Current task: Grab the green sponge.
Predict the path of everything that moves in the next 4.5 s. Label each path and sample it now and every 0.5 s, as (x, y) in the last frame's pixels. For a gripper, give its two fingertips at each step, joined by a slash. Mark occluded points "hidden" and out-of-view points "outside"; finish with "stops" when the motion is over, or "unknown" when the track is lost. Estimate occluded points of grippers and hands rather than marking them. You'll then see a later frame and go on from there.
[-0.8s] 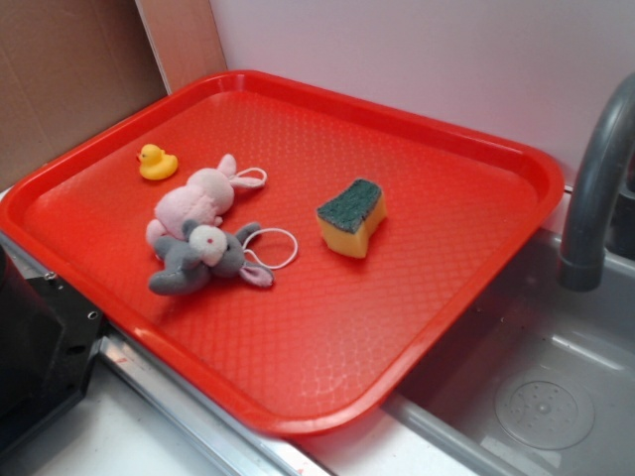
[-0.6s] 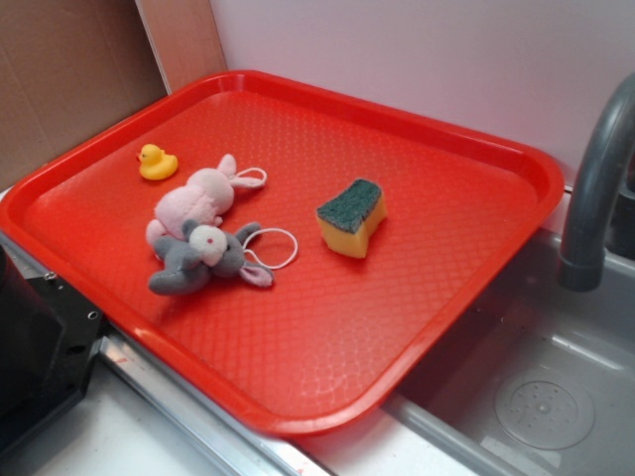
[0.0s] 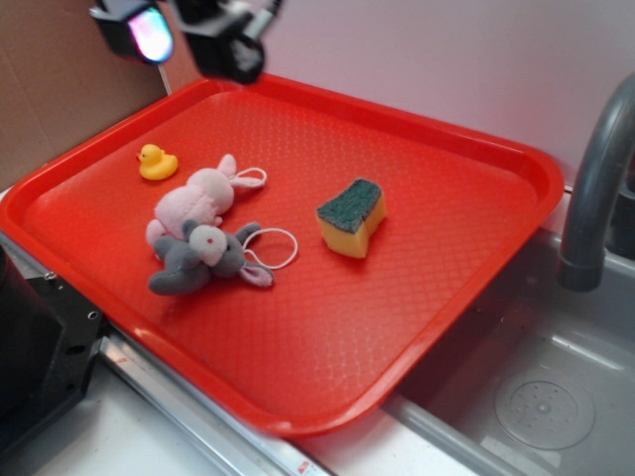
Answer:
green and yellow sponge: (351, 218) (351, 218) (351, 218) (351, 218) (351, 218) (351, 218) (351, 218) (321, 234) (200, 84) hidden
robot's right gripper: (174, 72)/(244, 85) (261, 227)/(330, 251) (258, 239)/(324, 270) (270, 227)/(339, 252) (294, 231)/(369, 247) (305, 174)/(378, 180) (319, 192)/(391, 200) (347, 233)/(405, 242) (222, 88)/(266, 91) outside

